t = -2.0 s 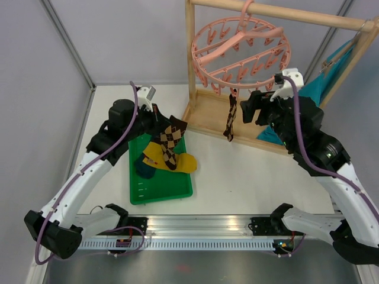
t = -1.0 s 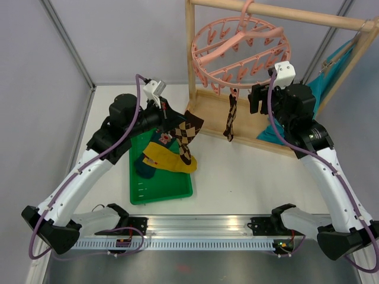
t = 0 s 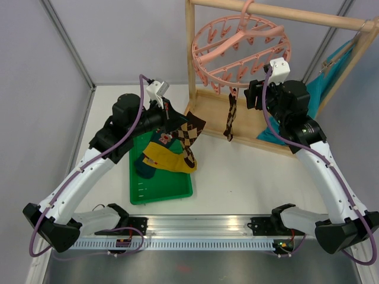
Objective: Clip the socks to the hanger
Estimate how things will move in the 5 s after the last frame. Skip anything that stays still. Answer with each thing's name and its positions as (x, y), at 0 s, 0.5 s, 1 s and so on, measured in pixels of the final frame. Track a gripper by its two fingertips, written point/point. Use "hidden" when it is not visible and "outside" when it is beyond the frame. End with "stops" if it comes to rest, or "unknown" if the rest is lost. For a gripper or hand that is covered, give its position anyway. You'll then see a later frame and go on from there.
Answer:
brown argyle sock: (189, 134) (194, 137) (198, 140) (229, 143) (241, 131) (235, 124) (236, 124) (238, 125) (232, 127) (234, 125) (235, 122)
brown argyle sock: (230, 116) (229, 116) (227, 116) (223, 114) (224, 115) (222, 113) (223, 113) (223, 114) (222, 112) stops
robot's left gripper: (188, 118)/(188, 118) (189, 119)/(189, 119) (198, 123)/(198, 123) (231, 127)/(231, 127) (246, 114)/(246, 114) (240, 106)/(240, 106) (238, 105)/(238, 105) (239, 107)/(239, 107) (236, 109)/(236, 109) (238, 108)/(238, 108) (235, 103)/(235, 103)
robot's right gripper: (245, 91)/(261, 86) (249, 89)/(255, 87) (248, 89)/(252, 88) (243, 89)/(247, 89) (244, 90)/(249, 89) (246, 88)/(251, 88) (245, 88)/(250, 88) (245, 89)/(250, 88) (244, 89)/(249, 88) (243, 89)/(247, 88) (241, 90)/(245, 89)

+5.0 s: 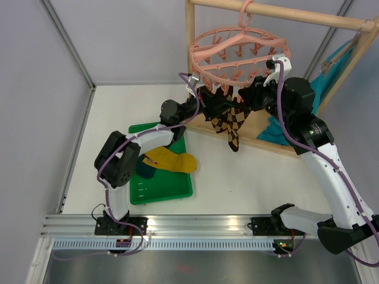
brown argyle sock: (235, 121) (233, 122) (232, 120) (232, 119) (232, 119) (232, 119) (241, 118) stops
robot's left gripper: (235, 103)/(235, 103) (233, 101)/(233, 101) (231, 98)/(231, 98) (231, 97)/(231, 97) (231, 97)/(231, 97) (232, 97)/(232, 98) (204, 112)/(208, 115) (155, 150)/(163, 145) (143, 160)/(149, 154) (145, 154)/(150, 149) (146, 152)/(151, 147)
robot's right gripper: (241, 90)/(245, 89) (240, 91)/(244, 89) (239, 91)/(244, 90) (239, 93)/(243, 91) (239, 93)/(246, 90) (236, 94)/(251, 89) (239, 98)/(256, 93) (241, 106)/(258, 101) (239, 110)/(256, 105) stops

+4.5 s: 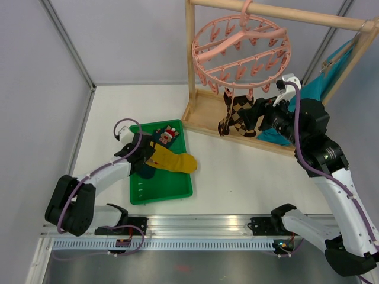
yellow sock: (170, 159) (170, 159) (170, 159) (170, 159) (170, 158) (171, 158) (172, 157) (174, 153) (179, 143) (184, 134) (199, 123)
robot's left gripper: (145, 153)/(150, 148) (146, 152)/(151, 147) (143, 153)/(149, 148) (144, 156)/(150, 150) (146, 154)/(151, 149) (148, 150)/(151, 147) (151, 147)/(151, 147) (159, 132)/(159, 132) (168, 122)/(168, 122) (177, 115)/(177, 115) (195, 100)/(195, 100)
robot's right gripper: (239, 111)/(256, 105) (240, 111)/(256, 106) (239, 112)/(256, 107) (239, 112)/(256, 107) (239, 113)/(256, 108) (240, 113)/(256, 108) (240, 113)/(257, 108) (245, 112)/(262, 108) (257, 102)/(277, 100) (259, 95)/(279, 92) (264, 91)/(284, 88)

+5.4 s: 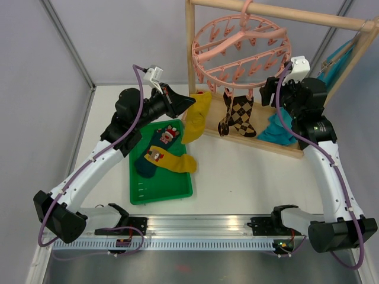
brown argyle sock: (242, 116) (242, 115) (243, 115) (241, 116) (230, 118) (212, 113) (218, 116) stops
brown argyle sock: (226, 115) (226, 115) (227, 115) (226, 113) (216, 112) (208, 105) stops
yellow sock: (197, 117) (197, 117) (197, 118) (196, 120) (201, 101) (200, 87) (201, 81) stops
robot's left gripper: (195, 99)/(195, 99) (195, 99)/(195, 99) (195, 98)/(195, 98) (194, 99)/(194, 99) (201, 78)/(201, 78) (203, 63)/(203, 63) (200, 52)/(200, 52) (200, 49)/(200, 49) (200, 50)/(200, 50) (200, 50)/(200, 50) (200, 53)/(200, 53)
robot's right gripper: (261, 89)/(279, 86) (258, 87)/(275, 83) (262, 83)/(268, 82) (259, 86)/(261, 86) (238, 87)/(241, 86) (224, 88)/(230, 86) (248, 97)/(260, 94) (255, 97)/(271, 93) (252, 92)/(268, 88) (251, 90)/(264, 87) (252, 89)/(258, 87)

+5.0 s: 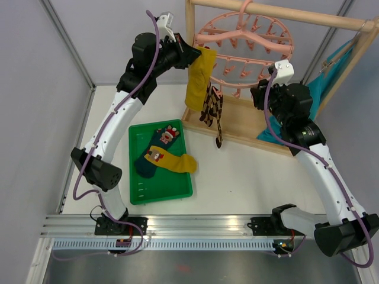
brown argyle sock: (217, 117) (215, 117) (210, 118) (205, 116) (202, 115) (201, 115) (203, 116) (201, 115) stops
brown argyle sock: (207, 105) (207, 104) (199, 102) (196, 100) (194, 100) (195, 100) (195, 103) (194, 101) stops
yellow sock: (200, 78) (195, 92) (202, 120) (218, 129) (225, 131) (225, 126) (225, 123) (225, 124) (225, 124) (225, 123) (224, 120)
robot's left gripper: (200, 52)/(200, 52) (192, 69)/(192, 69) (203, 99)/(203, 99) (224, 118)/(224, 118) (231, 115)/(231, 115) (232, 111)/(232, 111) (227, 106)/(227, 106) (227, 107)/(227, 107) (228, 106)/(228, 106) stops
robot's right gripper: (252, 89)/(258, 87) (251, 89)/(256, 88) (239, 90)/(244, 89) (233, 92)/(238, 90) (232, 92)/(237, 91) stops

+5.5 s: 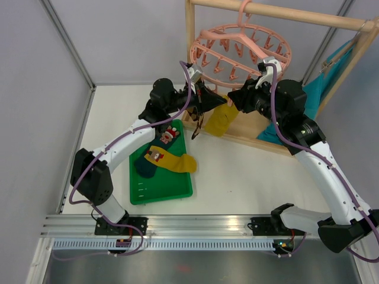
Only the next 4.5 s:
brown argyle sock: (199, 112) (203, 115) (203, 113) (202, 114) (204, 114) (207, 115) stops
yellow sock: (223, 116) (223, 120) (223, 120) (225, 117) (235, 111) (237, 119) (237, 114) (238, 113) (238, 115) (237, 116)
robot's left gripper: (226, 100)/(226, 100) (226, 100)/(226, 100) (226, 99)/(226, 99) (225, 98)/(227, 100) (214, 101)/(218, 107) (183, 120)/(191, 124) (151, 135)/(160, 134) (131, 150)/(143, 146) (141, 161)/(152, 159) (144, 158)/(153, 153)
robot's right gripper: (229, 93)/(234, 92) (225, 96)/(238, 92) (224, 97)/(240, 92) (223, 97)/(240, 92) (223, 99)/(240, 93) (224, 100)/(241, 95) (224, 102)/(241, 97) (224, 104)/(242, 100) (224, 106)/(242, 102) (223, 109)/(240, 105)

